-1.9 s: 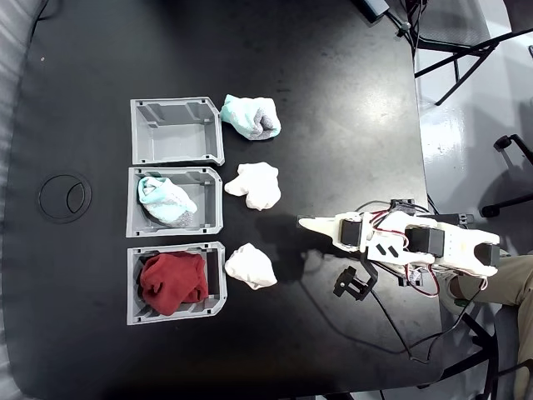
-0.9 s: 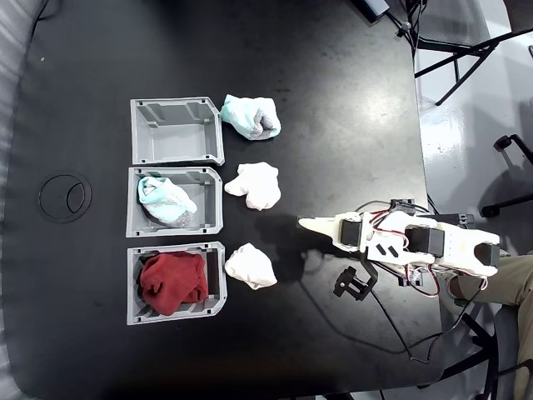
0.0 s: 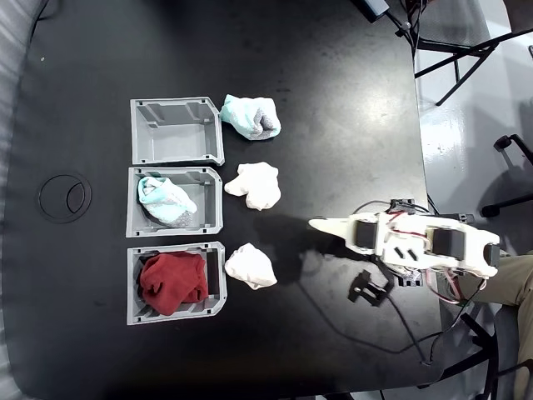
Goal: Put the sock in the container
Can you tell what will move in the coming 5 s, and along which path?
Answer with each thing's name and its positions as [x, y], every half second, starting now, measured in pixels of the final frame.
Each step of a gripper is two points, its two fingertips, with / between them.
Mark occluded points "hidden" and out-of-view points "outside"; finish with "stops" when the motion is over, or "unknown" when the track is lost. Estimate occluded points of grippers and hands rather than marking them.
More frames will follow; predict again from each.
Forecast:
gripper: [307, 225]/[307, 225] [344, 196]/[344, 196] [318, 135]/[318, 135] [265, 111]/[265, 111] [243, 109]/[243, 109] [240, 95]/[240, 94] [252, 99]/[262, 62] [253, 124]/[260, 90] [244, 113]/[252, 78] [251, 117]/[258, 88] [249, 110]/[249, 107]

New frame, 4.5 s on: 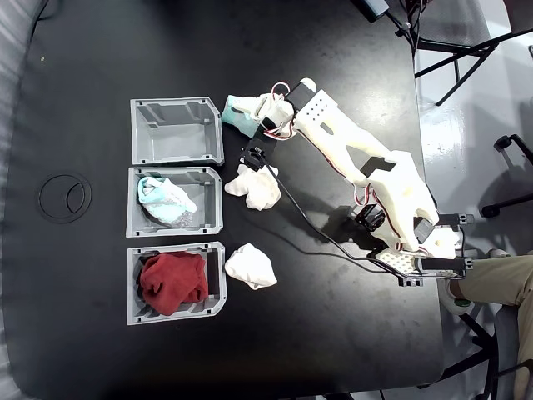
teal and gray sock: [252, 117] [261, 115] [249, 116] [215, 169] [188, 182] [183, 188] [181, 192] [189, 198] [189, 199] [177, 197] [177, 198]
gripper: [251, 117]/[258, 88] [249, 110]/[249, 107] [236, 111]/[236, 108] [201, 177]/[201, 173] [172, 191]/[171, 187] [166, 197]/[166, 194] [168, 201]/[166, 195] [185, 205]/[174, 170] [190, 205]/[178, 169] [157, 197]/[146, 156] [171, 194]/[162, 159]

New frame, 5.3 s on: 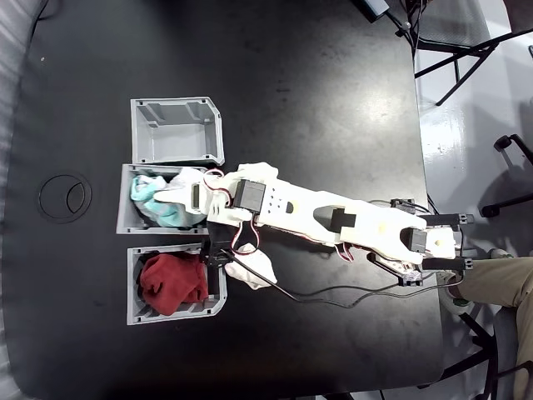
teal and gray sock: [180, 199] [190, 200] [196, 201] [201, 201] stops
gray plastic bin: [167, 200] [180, 200] stops
gripper: [179, 196]/[170, 162] [191, 198]/[181, 164] [197, 212]/[185, 177] [200, 210]/[187, 174] [201, 182]/[196, 158] [248, 190]/[248, 190] [294, 198]/[294, 198] [316, 208]/[316, 208] [299, 210]/[299, 210] [287, 212]/[287, 212] [302, 210]/[302, 210]

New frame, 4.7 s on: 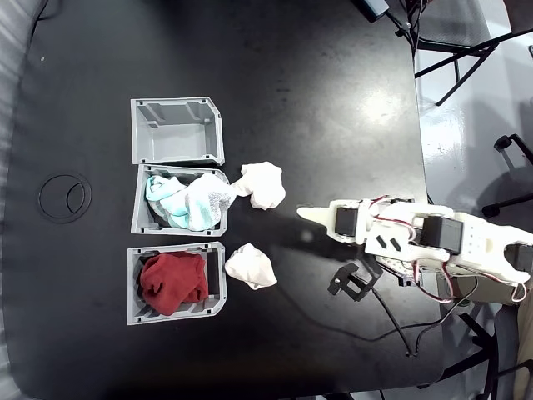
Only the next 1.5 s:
gripper: [288, 211]/[288, 211] [304, 212]/[304, 212] [304, 213]/[304, 213] [299, 214]/[299, 214]

